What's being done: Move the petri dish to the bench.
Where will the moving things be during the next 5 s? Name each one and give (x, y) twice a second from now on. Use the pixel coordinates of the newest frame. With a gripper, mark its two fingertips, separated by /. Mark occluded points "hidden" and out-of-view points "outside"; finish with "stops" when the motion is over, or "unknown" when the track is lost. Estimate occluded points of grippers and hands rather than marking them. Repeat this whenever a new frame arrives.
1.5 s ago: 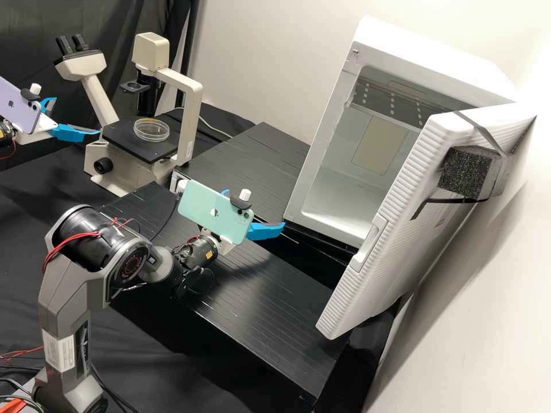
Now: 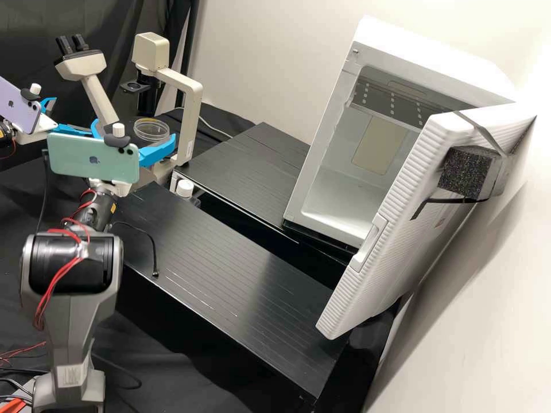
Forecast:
robot's right gripper: (177, 142)/(86, 124) (175, 134)/(94, 118) (175, 123)/(96, 108) (185, 122)/(106, 101) (165, 136)/(88, 119) (173, 144)/(102, 126) (178, 150)/(111, 125) (177, 145)/(111, 122) (175, 139)/(109, 118) (176, 146)/(111, 126) (169, 142)/(126, 129)

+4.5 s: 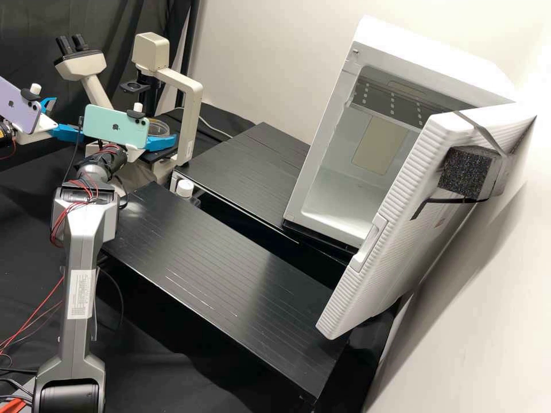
clear round petri dish: (152, 130) (152, 130) (151, 130) (151, 130) (151, 130) (154, 141) (157, 154) (161, 167) (176, 207) (203, 243) (211, 250)
robot's right gripper: (176, 146)/(111, 126) (169, 142)/(126, 129) (169, 142)/(126, 129) (170, 142)/(126, 129) (171, 144)/(128, 131) (173, 143)/(127, 130) (179, 154)/(131, 137) (186, 174)/(134, 156) (196, 212)/(142, 190) (228, 261)/(184, 231) (237, 276)/(173, 231)

